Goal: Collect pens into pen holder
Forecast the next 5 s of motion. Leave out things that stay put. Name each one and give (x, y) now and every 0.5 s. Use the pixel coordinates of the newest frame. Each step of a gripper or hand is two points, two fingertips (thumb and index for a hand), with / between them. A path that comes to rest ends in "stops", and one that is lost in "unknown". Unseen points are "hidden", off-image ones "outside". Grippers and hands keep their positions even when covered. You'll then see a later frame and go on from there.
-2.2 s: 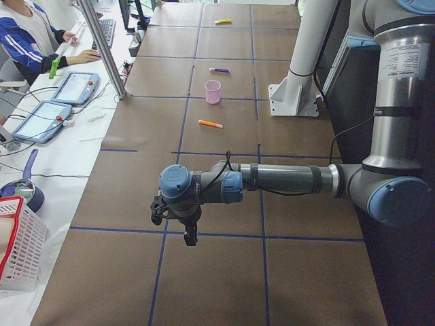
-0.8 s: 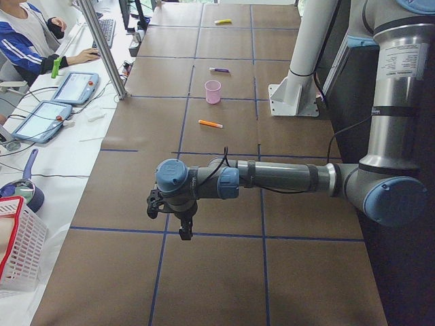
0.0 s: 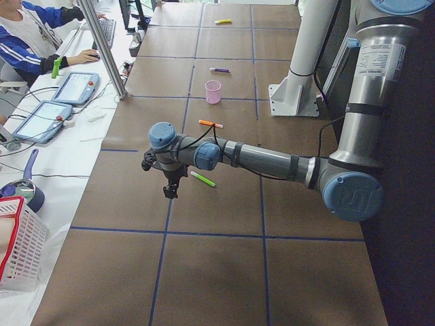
green pen: (203, 179) (203, 179) (203, 179) (203, 179) (203, 179) (203, 179) (203, 179) (201, 174) (196, 156) (190, 139) (195, 112)
hand on the left: (102, 17)/(107, 18) (101, 17)/(107, 20) (100, 18)/(107, 21) (99, 17)/(105, 19) (98, 16)/(103, 16) (95, 21)/(99, 22) (91, 25)/(95, 29) (85, 31)/(87, 36) (70, 38)/(71, 44) (55, 46)/(56, 52) outside
robot's left gripper: (176, 198)/(185, 179) (175, 180)/(188, 165) (185, 175)/(198, 160) (190, 174)/(201, 160) (187, 179)/(199, 166) (190, 181)/(202, 168) (193, 181)/(202, 170) (198, 178)/(200, 175) (199, 169)/(201, 167) (188, 142)/(190, 140) (180, 104)/(183, 103)

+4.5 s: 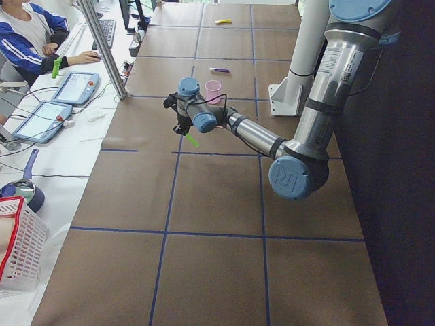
green pen: (190, 138) (195, 110) (201, 82) (205, 65) (207, 70) (209, 75) (209, 78) (210, 83) (212, 90) (213, 93) hidden
robot's left gripper: (186, 139)/(188, 137) (181, 102)/(183, 101) (194, 72)/(197, 70) (201, 61)/(204, 60) (201, 68)/(203, 66) (207, 69)/(209, 68) (208, 76)/(210, 74) (207, 77)/(209, 75) (204, 80)/(213, 72) (201, 76)/(213, 67) (193, 70)/(204, 60)

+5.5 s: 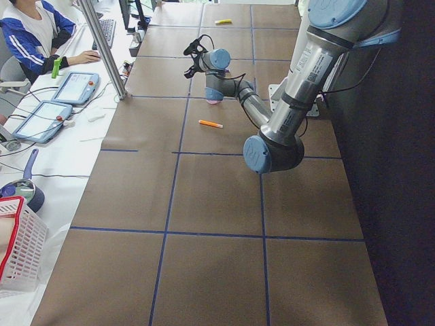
yellow pen: (223, 22) (223, 22) (223, 22) (223, 22) (223, 22) (222, 21) (220, 20) (210, 17) (202, 18) (202, 34) (201, 50)
hand on the right: (94, 52)/(100, 55) (94, 52)/(100, 55) (94, 52)/(100, 55) (94, 52)/(100, 55) (93, 51)/(99, 54) (88, 49)/(94, 50) (79, 47)/(85, 47) outside outside outside outside
robot's left gripper: (179, 84)/(191, 70) (172, 91)/(183, 76) (172, 93)/(183, 77) (171, 93)/(183, 78) (172, 93)/(184, 77) (172, 93)/(183, 77) (171, 93)/(183, 78) (172, 93)/(184, 78) (172, 93)/(184, 78) (171, 99)/(183, 83) (171, 117)/(183, 102)
robot's right gripper: (213, 9)/(212, 5) (218, 19)/(216, 14) (220, 24)/(217, 19) (220, 26)/(217, 21) (220, 27)/(219, 24) (219, 26)/(219, 25) (215, 24)/(214, 23) (205, 15)/(204, 15) (197, 18)/(196, 18) (193, 38)/(191, 37) (197, 50)/(195, 49)

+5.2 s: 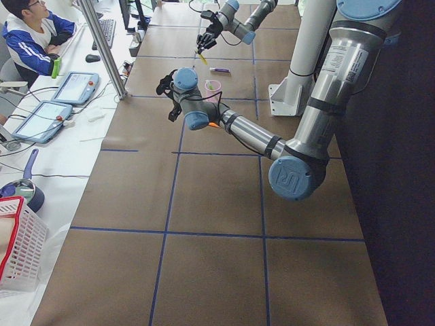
yellow pen: (201, 56) hidden hidden hidden (211, 81) hidden hidden hidden hidden hidden hidden
robot's left gripper: (174, 119)/(185, 104) (182, 118)/(192, 106) (183, 119)/(193, 106) (183, 119)/(193, 107) (183, 119)/(193, 107) (186, 118)/(196, 106) (193, 122)/(202, 111) (196, 126)/(204, 116) (200, 127)/(207, 117) (201, 128)/(208, 119) (203, 126)/(206, 122)
robot's right gripper: (198, 54)/(196, 53) (197, 61)/(195, 61) (201, 72)/(199, 71) (205, 79)/(203, 77) (208, 79)/(201, 75) (206, 74)/(197, 67) (204, 64)/(197, 54) (201, 59)/(195, 49) (199, 54)/(194, 44) stops

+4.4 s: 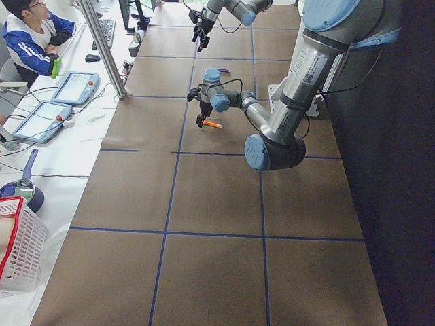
orange pen: (211, 124) (211, 124) (203, 113) (196, 101) (192, 92) (198, 87) (204, 81) (209, 80) (211, 88) (212, 92) (212, 92)
robot's left gripper: (201, 128)/(208, 118) (202, 127)/(206, 122) (204, 124)/(205, 123) (197, 114)/(199, 112) (183, 88)/(184, 86) (186, 74)/(188, 72) (198, 72)/(200, 70) (205, 73)/(207, 71) (206, 74)/(208, 72) (202, 77)/(212, 67) (196, 69)/(207, 58)

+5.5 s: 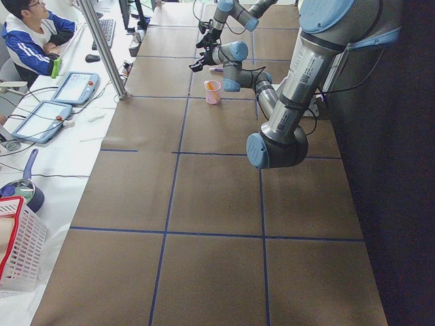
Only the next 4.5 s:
robot's left gripper: (190, 67)/(200, 56) (188, 87)/(197, 75) (187, 94)/(196, 81) (188, 97)/(196, 84) stops
robot's right gripper: (209, 59)/(205, 51) (215, 65)/(213, 57) (216, 71)/(216, 64) (215, 73)/(215, 65) (215, 73)/(215, 65) (214, 73)/(214, 67) (215, 74)/(215, 68) (215, 75)/(215, 70) (215, 72)/(215, 71) (213, 69)/(213, 68)

